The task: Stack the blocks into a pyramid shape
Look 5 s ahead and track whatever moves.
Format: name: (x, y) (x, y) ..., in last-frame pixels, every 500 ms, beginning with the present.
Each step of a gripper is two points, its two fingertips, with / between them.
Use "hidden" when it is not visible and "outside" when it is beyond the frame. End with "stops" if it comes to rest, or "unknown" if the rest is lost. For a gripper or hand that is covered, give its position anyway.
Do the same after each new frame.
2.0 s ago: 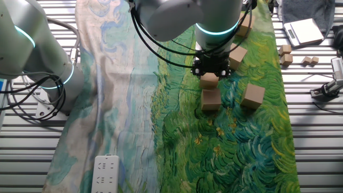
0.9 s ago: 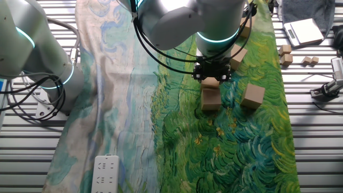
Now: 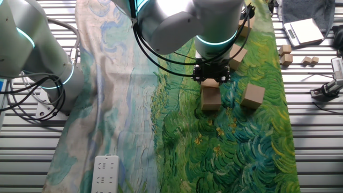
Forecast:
gripper: (202, 83)/(218, 84) (202, 83)/(218, 84) (202, 83)/(218, 84) (202, 84)/(218, 84) (202, 84)/(218, 85) (202, 85)/(218, 84) (202, 86)/(218, 85) (202, 86)/(218, 85) (200, 86)/(220, 85) (200, 82)/(223, 82) (197, 70)/(220, 73)

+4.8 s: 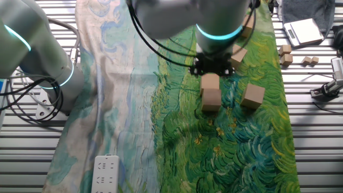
gripper: (198, 75)/(221, 77) (196, 63)/(216, 67) (196, 55)/(202, 56) (199, 56)/(199, 56) (200, 57)/(200, 57) (200, 56)/(200, 56) (199, 53)/(199, 53) (195, 36)/(195, 36) (206, 35)/(206, 35) (212, 37)/(212, 37) (213, 36)/(213, 36)

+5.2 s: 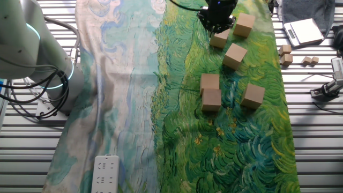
gripper: (211, 36)/(211, 36) (212, 36)/(212, 36) (212, 36)/(212, 36) (217, 38)/(217, 38) (234, 45)/(235, 46) (233, 47)/(240, 50) (226, 45)/(248, 52) (223, 47)/(250, 56) (222, 48)/(247, 58) (221, 51)/(244, 60) (223, 53)/(241, 61)

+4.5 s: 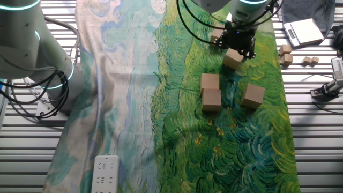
wooden cube: (234, 56) (233, 55) (233, 55) (231, 55) (215, 59) (210, 61) (208, 62) (208, 63) (209, 65) stops
gripper: (221, 51)/(244, 60) (223, 53)/(241, 61) (226, 53)/(241, 59) (222, 53)/(238, 58) (206, 58)/(222, 61) (199, 60)/(215, 62) (200, 61)/(217, 63) (200, 62)/(217, 63) (201, 67)/(217, 67) stops

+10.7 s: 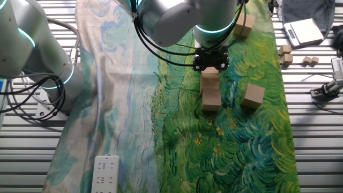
gripper: (202, 72)/(218, 71) (202, 72)/(218, 71) (202, 72)/(219, 71) (203, 72)/(219, 71) (200, 71)/(222, 70) (200, 67)/(222, 67) (200, 67)/(222, 66) (199, 67)/(220, 67) (196, 67)/(218, 67) (201, 66)/(223, 64) (202, 57)/(224, 58)

